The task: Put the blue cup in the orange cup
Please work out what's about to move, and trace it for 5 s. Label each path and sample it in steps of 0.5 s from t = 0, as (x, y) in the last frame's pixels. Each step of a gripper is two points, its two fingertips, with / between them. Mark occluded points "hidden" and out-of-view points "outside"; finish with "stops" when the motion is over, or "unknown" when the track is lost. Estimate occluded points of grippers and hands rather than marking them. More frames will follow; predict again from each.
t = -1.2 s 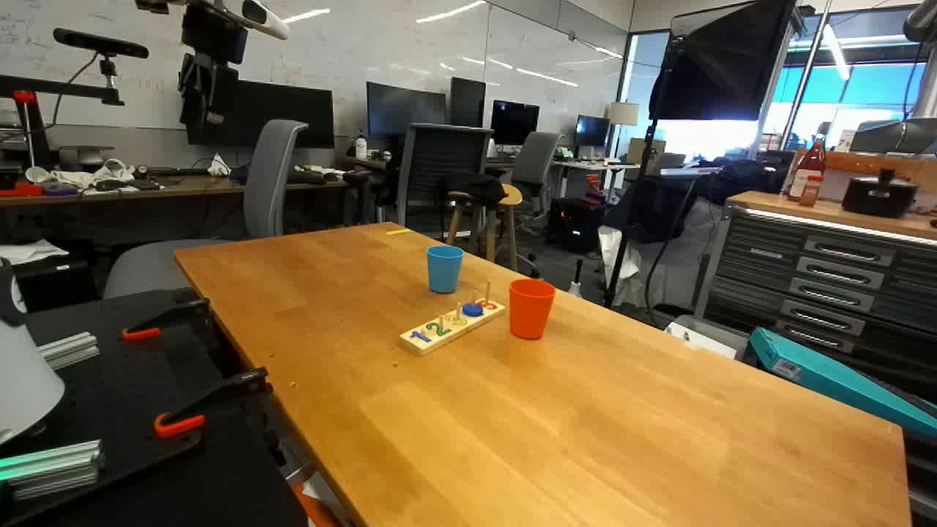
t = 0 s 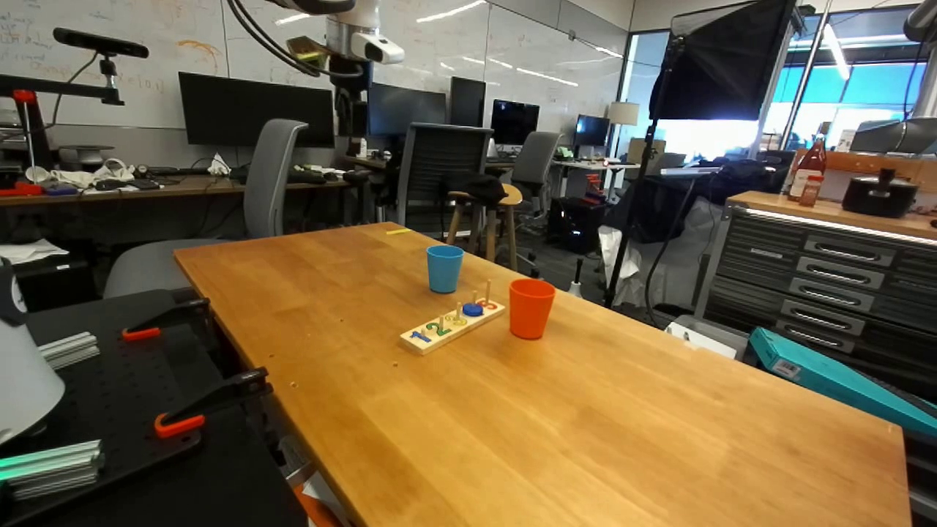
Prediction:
blue cup: (444, 269) (444, 269) (444, 269) (444, 269) (444, 269) (444, 269) (444, 269) (449, 257) (461, 229) (485, 222) (511, 218)
gripper: (353, 153)/(343, 136) (422, 179)/(414, 164) (452, 194)/(446, 181) (453, 232)/(448, 220) (444, 249)/(439, 237) (439, 253)/(434, 241) (438, 259)/(434, 250) (439, 256)/(438, 254) (457, 223)/(457, 223) (500, 176)/(500, 175) (534, 179)/(535, 179)

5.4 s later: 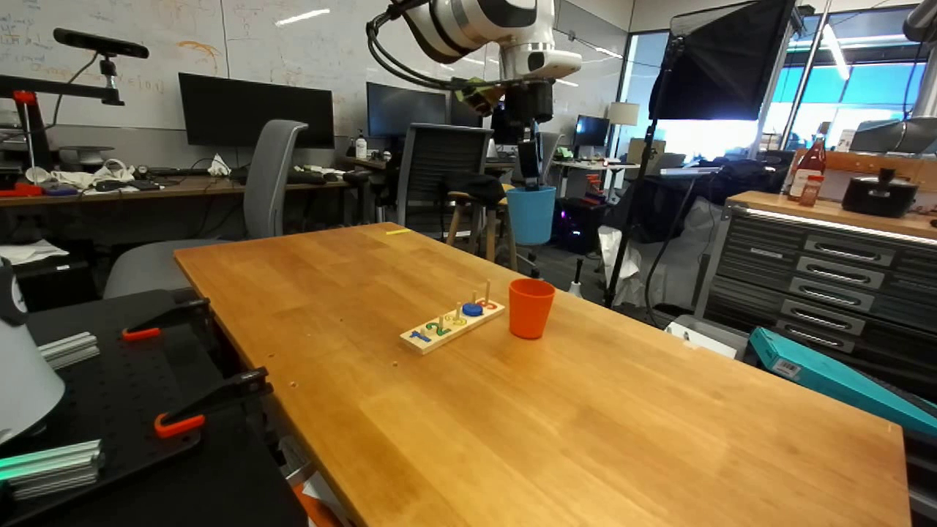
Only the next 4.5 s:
blue cup: (531, 215) (540, 244) (535, 261) (532, 288) (530, 295) stops
gripper: (535, 201)/(535, 200) (545, 231)/(545, 231) (539, 247)/(539, 246) (533, 252)/(533, 250) (493, 211)/(499, 205) (438, 121)/(441, 118) (416, 85)/(407, 85) (434, 98)/(410, 102) (468, 102)/(438, 107) unknown

